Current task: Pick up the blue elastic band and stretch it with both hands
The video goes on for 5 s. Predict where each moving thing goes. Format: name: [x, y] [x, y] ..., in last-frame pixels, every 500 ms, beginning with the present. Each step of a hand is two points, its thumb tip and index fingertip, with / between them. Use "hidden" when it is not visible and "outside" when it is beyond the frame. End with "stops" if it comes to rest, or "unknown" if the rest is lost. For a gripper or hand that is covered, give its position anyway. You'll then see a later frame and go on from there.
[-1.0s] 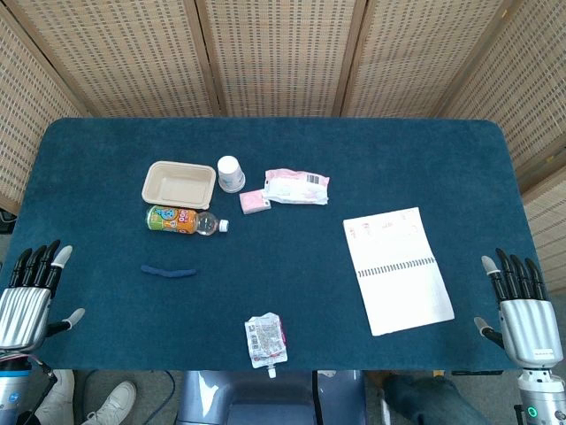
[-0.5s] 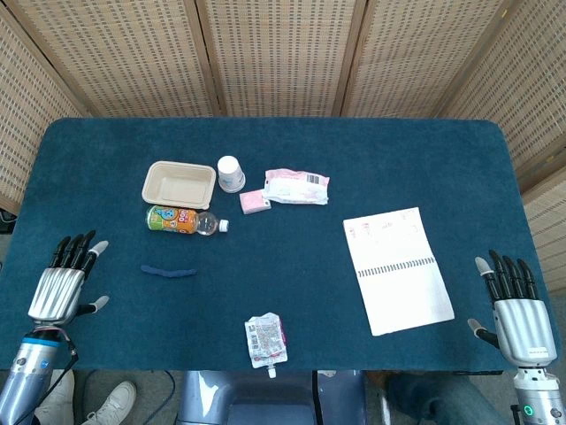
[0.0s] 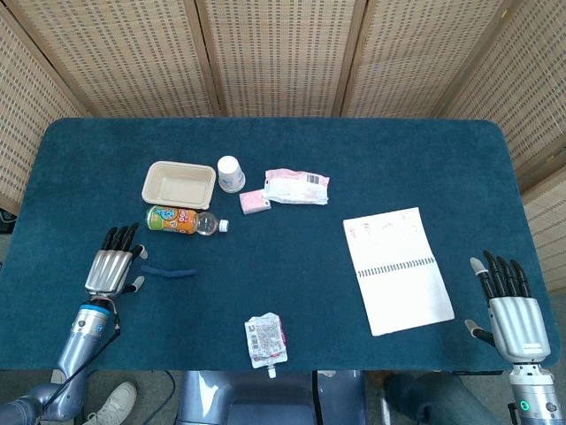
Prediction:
blue elastic band: [168, 272] [168, 272] [168, 272] [169, 273] [174, 274] [205, 266] [258, 259] [296, 260] [305, 261] [306, 263] [308, 265]
left robot hand: [142, 278]/[145, 256] [149, 278]/[153, 261] [153, 276]/[157, 264] [154, 277]/[157, 266] [157, 274]/[160, 265] [187, 268]/[191, 259] [244, 261]/[248, 253] [281, 259]/[286, 251] [289, 260]/[294, 253] [291, 262]/[297, 255] [294, 264]/[300, 257]
right robot hand: [467, 321]/[472, 259] [467, 321]/[473, 259] [466, 322]/[472, 259] [465, 322]/[471, 259] [463, 322]/[469, 260] [442, 315]/[445, 255] [403, 295]/[399, 244] [356, 282]/[348, 247] [332, 277]/[327, 257] [322, 272]/[317, 258] [318, 272]/[315, 260]

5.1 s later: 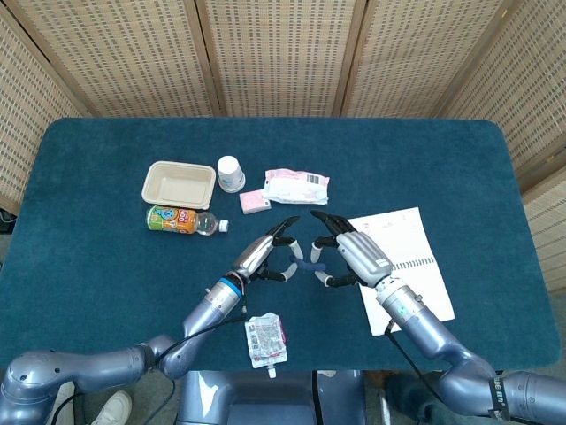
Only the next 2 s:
blue elastic band: [308, 265] [308, 267] [308, 263] [306, 248] [290, 225]
left robot hand: [294, 265]/[301, 258] [294, 264]/[301, 258] [292, 261]/[297, 254] [264, 241]/[268, 235] [185, 205]/[187, 199]
right robot hand: [317, 272]/[314, 260] [316, 271]/[313, 263] [320, 269]/[317, 262] [341, 259]/[338, 251] [385, 246]/[381, 239]

